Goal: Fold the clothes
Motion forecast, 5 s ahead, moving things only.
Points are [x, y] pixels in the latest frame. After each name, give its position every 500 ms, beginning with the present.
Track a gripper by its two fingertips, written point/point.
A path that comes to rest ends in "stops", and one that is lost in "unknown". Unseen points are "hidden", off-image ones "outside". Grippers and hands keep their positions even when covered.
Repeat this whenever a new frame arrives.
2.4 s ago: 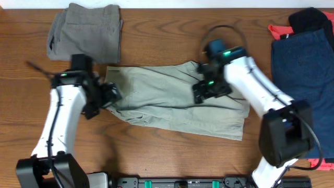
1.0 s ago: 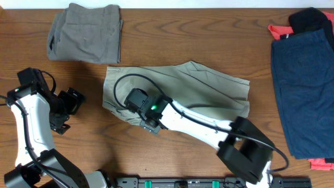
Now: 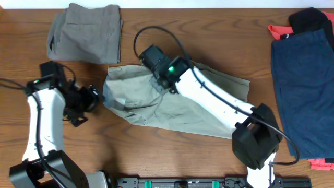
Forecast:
light khaki shorts: [181, 99] [183, 97] [187, 93] [187, 91] [187, 90] [189, 88] [189, 88] [189, 88] [189, 87] [185, 85] [183, 86]
robot's left gripper: [90, 116]/[107, 100] [122, 107]/[137, 102] [131, 105]/[137, 103] [107, 108]/[112, 105] [105, 97]/[113, 91] [119, 84]/[136, 78] [121, 86]/[138, 83] [126, 91]/[135, 90] [130, 92]/[130, 92] [113, 90]/[114, 90] [107, 92]/[111, 90]
robot's right gripper: [166, 79]/[166, 79] [179, 69]/[179, 68] [190, 64]/[190, 64] [198, 62]/[198, 62] [198, 59]/[199, 59] [202, 59]/[202, 59] [202, 59]/[202, 59] [202, 60]/[202, 60] [202, 61]/[202, 61] [208, 55]/[208, 55] [201, 45]/[221, 43]

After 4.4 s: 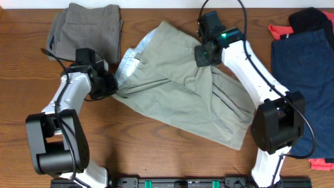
robot's left gripper: [114, 90]/[115, 90] [110, 91]/[110, 91] [98, 97]/[119, 88] [98, 86]/[119, 78] [100, 95]/[122, 86] [100, 95]/[122, 86] [100, 95]/[122, 86] [100, 95]/[122, 86] [100, 95]/[122, 86] [100, 94]/[122, 85] [94, 97]/[115, 87]
robot's right gripper: [206, 59]/[206, 59] [206, 46]/[215, 45] [203, 51]/[229, 48] [210, 71]/[238, 69] [191, 99]/[218, 91] [212, 109]/[235, 104] [220, 110]/[235, 108] [229, 105]/[229, 105] [248, 52]/[253, 53] [258, 49]/[277, 55] [209, 83]/[228, 84]

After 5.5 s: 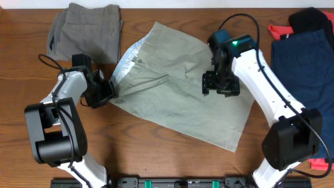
light khaki shorts: [188, 84] [188, 84] [188, 84] [188, 84] [188, 83] [189, 81] [182, 91] [177, 107] [174, 114] [170, 115] [166, 117]
robot's left gripper: [106, 102]/[118, 96] [112, 97]/[113, 97] [112, 97]/[113, 97] [112, 97]/[113, 97] [112, 98]/[113, 98] [109, 91]/[110, 91] [96, 94]/[97, 94] [88, 96]/[88, 96] [88, 106]/[89, 106] [85, 119]/[86, 119] [92, 126]/[93, 126]
robot's right gripper: [205, 95]/[224, 96] [212, 124]/[232, 128] [217, 140]/[236, 148] [224, 143]/[242, 154] [226, 146]/[226, 146] [242, 134]/[242, 134] [272, 105]/[272, 105] [284, 97]/[284, 97] [278, 94]/[278, 94] [254, 74]/[254, 74] [234, 68]/[234, 68]

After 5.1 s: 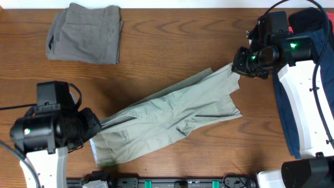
light khaki shorts: [165, 118] [168, 116] [168, 116] [166, 116] [162, 114] [160, 109] stops
robot's left gripper: [93, 127]/[94, 126] [91, 135]/[91, 134] [88, 131]/[89, 130] [90, 126]/[90, 125] [91, 114]/[92, 113] [80, 106]/[101, 94] [78, 119]/[101, 107] [81, 129]/[106, 116] stops
robot's right gripper: [235, 69]/[235, 69] [249, 79]/[249, 79] [255, 87]/[255, 87] [248, 81]/[248, 81] [239, 75]/[239, 75] [224, 66]/[249, 73] [237, 75]/[262, 83] [236, 87]/[249, 90] [231, 93]/[242, 96] [231, 92]/[240, 95] [230, 96]/[240, 99]

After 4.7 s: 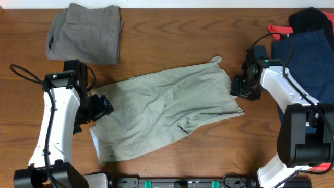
light khaki shorts: [160, 109] [160, 109] [160, 109] [160, 109] [160, 109] [162, 108] [179, 108] [196, 109] [200, 110] stops
robot's left gripper: [83, 128]/[108, 114] [83, 128]/[108, 114] [83, 128]/[108, 114] [83, 128]/[108, 114] [83, 128]/[108, 114] [84, 128]/[108, 114] [85, 127]/[109, 114] [94, 119]/[115, 107] [117, 117]/[141, 110] [124, 131]/[145, 126] [130, 135]/[145, 131]
robot's right gripper: [231, 93]/[241, 96] [230, 96]/[239, 99] [228, 94]/[236, 97] [229, 95]/[239, 98] [231, 97]/[234, 98] [238, 94]/[238, 94] [249, 83]/[249, 83] [272, 86]/[272, 86] [272, 91]/[272, 91] stops

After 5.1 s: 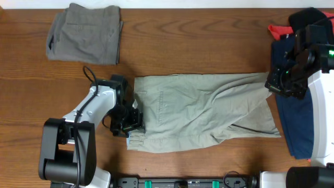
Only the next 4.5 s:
light khaki shorts: [200, 110] [200, 110] [199, 112] [196, 122] [199, 122] stops
robot's left gripper: [130, 136]/[145, 132] [137, 135]/[137, 134] [133, 131]/[134, 131] [118, 136]/[130, 134] [119, 131]/[139, 127] [128, 133]/[142, 131] [129, 135]/[143, 133] [136, 135]/[138, 134] [134, 139]/[135, 139] [129, 142]/[130, 142]
robot's right gripper: [271, 90]/[271, 90] [271, 90]/[271, 90] [271, 90]/[271, 90] [276, 100]/[276, 100] [278, 103]/[278, 103] [276, 104]/[276, 104] stops

